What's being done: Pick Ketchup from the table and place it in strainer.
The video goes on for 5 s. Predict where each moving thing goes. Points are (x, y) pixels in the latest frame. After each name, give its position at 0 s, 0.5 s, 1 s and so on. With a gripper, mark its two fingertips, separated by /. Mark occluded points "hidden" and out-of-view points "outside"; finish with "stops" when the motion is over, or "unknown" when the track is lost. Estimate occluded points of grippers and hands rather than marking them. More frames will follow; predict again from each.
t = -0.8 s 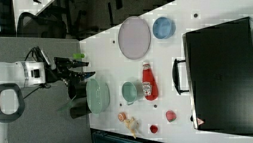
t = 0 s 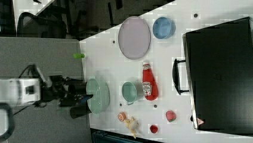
red ketchup bottle: (149, 83) (149, 83) (149, 83) (149, 83) (149, 82) (138, 80) (110, 77) (85, 77) (82, 92) (83, 99) (90, 99)
black robot gripper: (85, 83)/(93, 96) (112, 84)/(118, 90) (135, 85)/(139, 86) (145, 85)/(149, 86) (152, 83)/(155, 85) (141, 82)/(144, 83) (112, 80)/(116, 81) (87, 81)/(91, 81) (84, 95)/(87, 96) (79, 97)/(83, 100) (73, 88)/(79, 96)

